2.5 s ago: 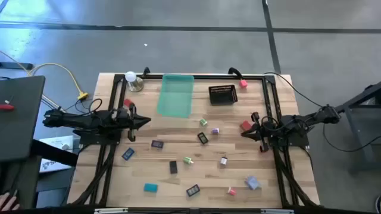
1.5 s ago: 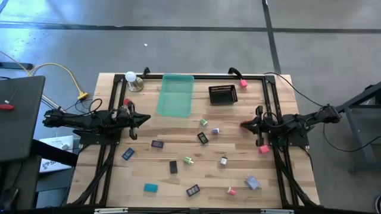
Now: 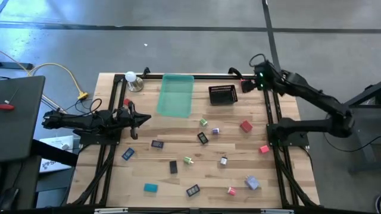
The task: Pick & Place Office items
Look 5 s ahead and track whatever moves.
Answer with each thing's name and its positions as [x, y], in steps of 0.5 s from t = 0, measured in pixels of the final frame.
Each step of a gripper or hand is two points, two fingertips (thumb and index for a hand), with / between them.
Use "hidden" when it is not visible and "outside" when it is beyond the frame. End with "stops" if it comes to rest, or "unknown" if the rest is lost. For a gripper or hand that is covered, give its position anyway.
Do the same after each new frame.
pink cube charger: [243, 84] [243, 84] [243, 84] [243, 84] [243, 84] [243, 84] [243, 84] hidden hidden [235, 100] [223, 117]
robot's left gripper: [152, 118]/[152, 118] [152, 118]/[152, 118] [152, 118]/[152, 118] [152, 118]/[152, 118] [152, 119]/[152, 119] [152, 119]/[152, 119] [152, 119]/[152, 119] [152, 118]/[152, 118] [151, 115]/[151, 115] [152, 123]/[151, 126] [152, 124]/[149, 135]
robot's right gripper: [244, 82]/[253, 80] [242, 82]/[251, 81] [241, 83]/[249, 82] [240, 83]/[249, 81] [239, 86]/[248, 84] [240, 86]/[248, 83] [243, 86]/[247, 84] [248, 84]/[252, 81] [248, 84]/[253, 82] [240, 98]/[244, 95] [217, 120]/[220, 115]

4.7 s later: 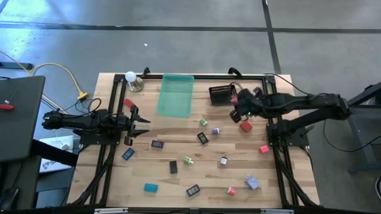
pink cube charger: [235, 100] [216, 128] [208, 138] [200, 148] [195, 150] stops
robot's left gripper: [152, 124]/[150, 132] [154, 127]/[152, 138] [169, 132]/[166, 144] [184, 143]/[179, 153] [184, 143]/[180, 151] [188, 141]/[184, 149] [195, 144]/[190, 152] [199, 147]/[193, 155] [197, 149]/[194, 154] [197, 149]/[194, 153] [194, 148]/[191, 153]
robot's right gripper: [232, 104]/[236, 100] [212, 131]/[215, 126] [201, 147]/[202, 141] [195, 155]/[195, 150] [193, 156]/[193, 151] [192, 154]/[192, 149] [192, 154]/[192, 149] [193, 154]/[193, 149] [192, 153]/[192, 148] [193, 154]/[192, 147] [196, 154]/[196, 145]

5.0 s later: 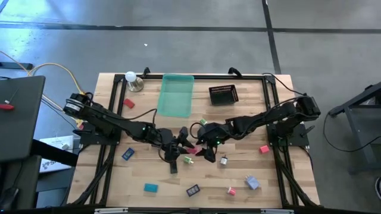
pink cube charger: [192, 150] hidden hidden hidden hidden hidden hidden hidden hidden hidden [168, 87]
hand on the left: outside outside outside [146, 209]/[151, 201] [144, 203]/[149, 192] [143, 200]/[149, 190] [144, 199]/[149, 189] [146, 199]/[150, 190] outside outside outside
robot's left gripper: [194, 148]/[191, 153] [186, 125]/[184, 131] [173, 88]/[174, 93] [174, 83]/[174, 88] [171, 82]/[172, 87] [171, 84]/[171, 89] [170, 82]/[170, 88] [171, 80]/[172, 86] [173, 107]/[173, 113] [167, 120]/[168, 126] [161, 124]/[161, 130]
robot's right gripper: [196, 154]/[196, 145] [203, 151]/[206, 141] [204, 154]/[207, 144] [203, 151]/[205, 140] [203, 151]/[205, 140] [202, 151]/[204, 141] [202, 151]/[204, 141] [202, 151]/[204, 141] [203, 151]/[205, 141] [204, 153]/[205, 143] [205, 157]/[206, 146]

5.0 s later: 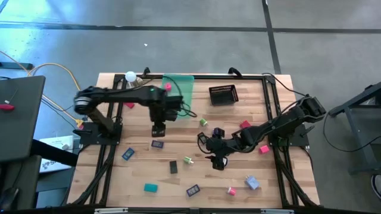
dark purple block: [157, 144] [157, 144] [157, 144] hidden hidden hidden hidden hidden hidden [178, 143] [184, 147]
robot's left gripper: [161, 124]/[161, 130] [150, 135]/[149, 141] [152, 134]/[152, 141] [154, 139]/[153, 145] [155, 139]/[155, 146] [158, 140]/[157, 147] [159, 141]/[157, 147] [158, 141]/[157, 147] [158, 141]/[158, 145] [174, 139]/[173, 145] [186, 145]/[185, 151]
robot's right gripper: [205, 157]/[206, 146] [204, 157]/[205, 146] [204, 157]/[205, 147] [205, 162]/[206, 151] [205, 162]/[206, 151] [205, 162]/[206, 151] [205, 162]/[206, 151] [205, 162]/[206, 151] [205, 162]/[206, 151] [200, 163]/[199, 152] [193, 155]/[193, 143]

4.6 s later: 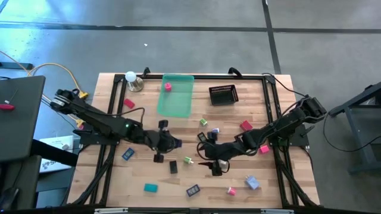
dark purple block: [178, 143] [186, 148] [188, 147] [189, 146] [194, 143] [204, 137] [211, 132] hidden hidden hidden hidden
robot's left gripper: [178, 141]/[178, 147] [187, 144]/[187, 151] [192, 143]/[191, 149] [192, 142]/[192, 149] [192, 142]/[192, 149] [191, 141]/[191, 151] [188, 141]/[187, 151] [185, 141]/[185, 151] stops
robot's right gripper: [198, 163]/[197, 151] [192, 155]/[192, 143] [190, 153]/[190, 141] [190, 152]/[190, 140] [190, 149]/[191, 143] [195, 149]/[196, 143] [212, 126]/[215, 121] [217, 102]/[220, 98] [217, 95]/[221, 92] [219, 98]/[222, 96] [217, 96]/[220, 93]

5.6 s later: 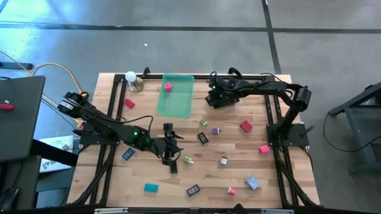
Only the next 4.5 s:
robot's right gripper: [213, 95]/[217, 93] [212, 94]/[217, 92] [211, 95]/[216, 93] [210, 93]/[216, 90] [214, 96]/[219, 92] [239, 116]/[244, 111] [240, 121]/[246, 116] [240, 123]/[248, 114] [245, 129]/[253, 119] [246, 130]/[253, 122]

